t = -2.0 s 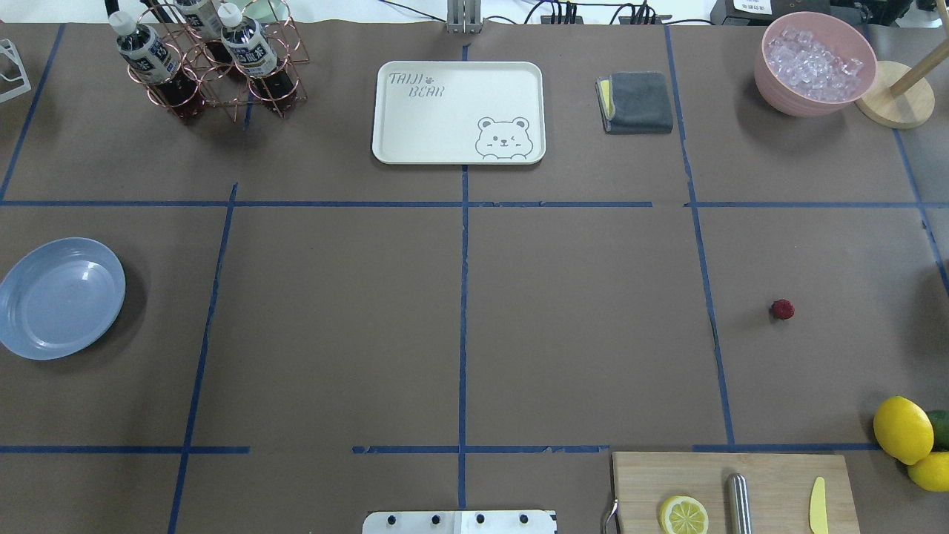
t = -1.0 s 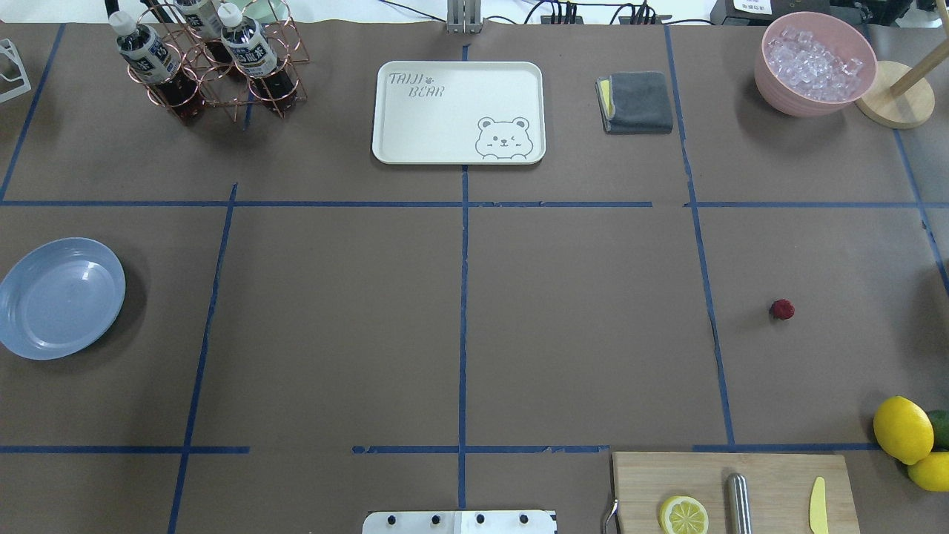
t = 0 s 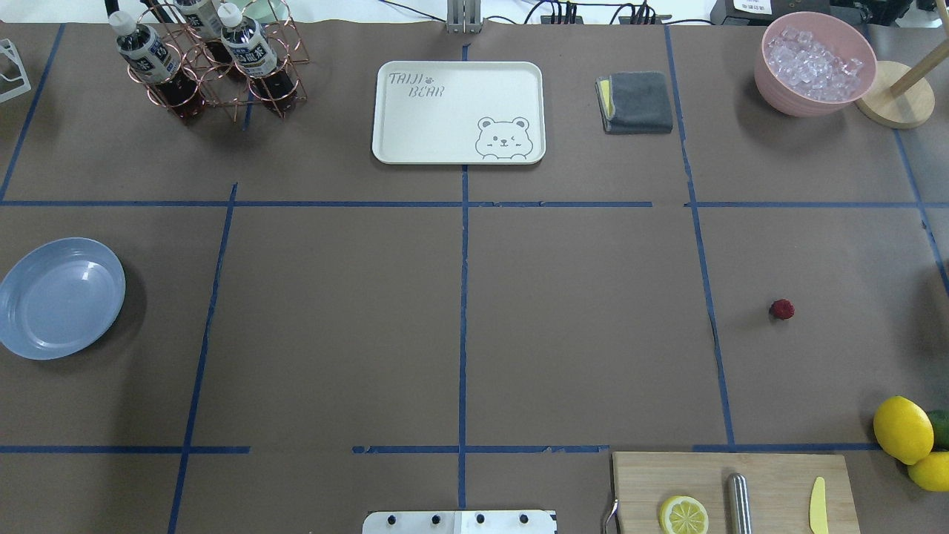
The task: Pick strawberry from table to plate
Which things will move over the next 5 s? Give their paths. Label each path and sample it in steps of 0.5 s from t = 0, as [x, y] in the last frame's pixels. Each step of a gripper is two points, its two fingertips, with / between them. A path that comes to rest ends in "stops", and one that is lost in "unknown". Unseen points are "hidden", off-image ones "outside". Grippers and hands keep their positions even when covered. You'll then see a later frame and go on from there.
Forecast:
blue plate: [61, 298] [61, 298] [61, 298] [61, 298] [61, 298] [107, 292] [171, 283] [284, 297] [398, 310] [463, 318] [463, 320]
robot's left gripper: outside outside outside outside/[16, 321] [12, 320]/[28, 327] [42, 313]/[45, 314] [126, 290]/[128, 290] [315, 287]/[317, 287] [401, 314]/[403, 314] [406, 319]/[408, 319] [407, 322]/[411, 322]

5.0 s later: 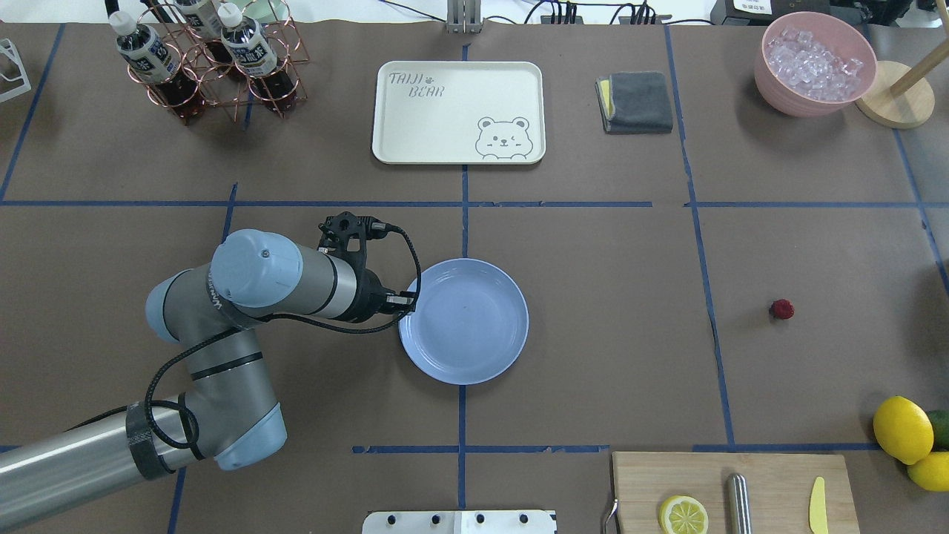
robot's left gripper: [407, 322]/[411, 322] [384, 318]/[424, 321] [289, 250]/[340, 265] [63, 152]/[117, 174] outside outside outside stops
robot's right gripper: outside outside outside outside [936, 207]/outside [882, 220]/[932, 206] [795, 257]/[852, 247] [768, 287]/[822, 276] [752, 306]/[803, 294] stops

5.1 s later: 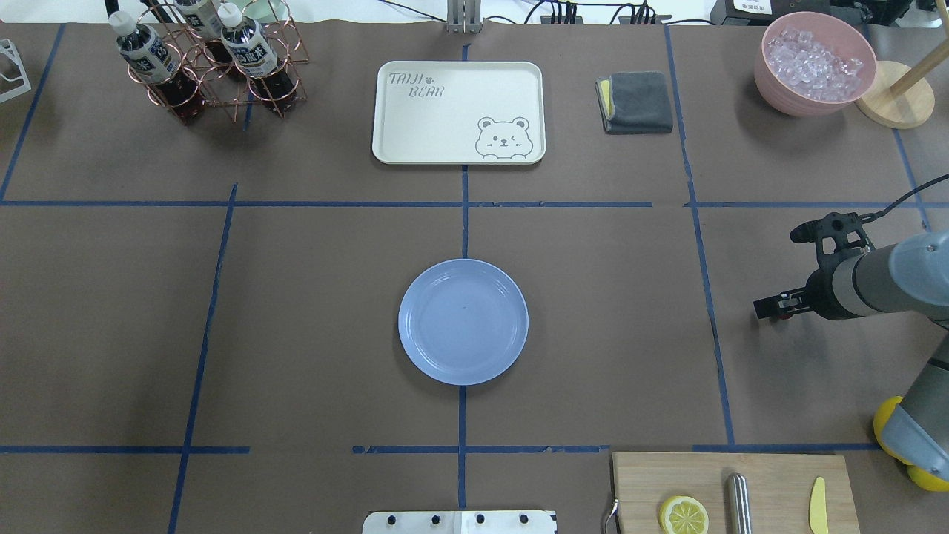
red strawberry: [781, 310] [781, 310] [730, 296] [596, 292] hidden hidden hidden hidden hidden [463, 325] [463, 325]
robot's right gripper: [759, 310]/[809, 299] [765, 307]/[789, 302] [724, 292]/[741, 288] [581, 285]/[601, 284] [479, 302]/[498, 303] [456, 318]/[475, 319] [454, 319]/[473, 320] [457, 320]/[475, 320] [441, 312]/[482, 313] [490, 226]/[549, 226] [743, 155]/[800, 138]

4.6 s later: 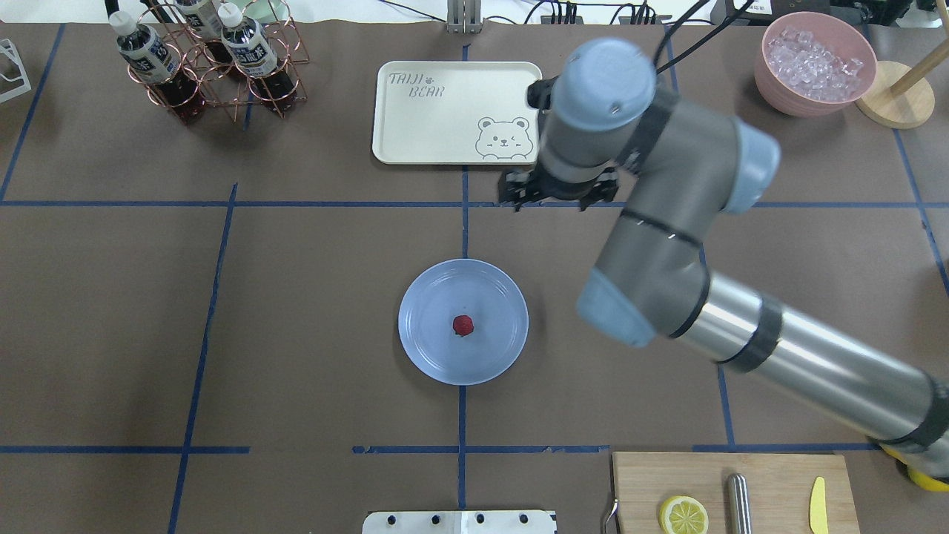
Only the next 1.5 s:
robot's right gripper: [517, 210]/[576, 209] [789, 153]/[846, 134] outside outside

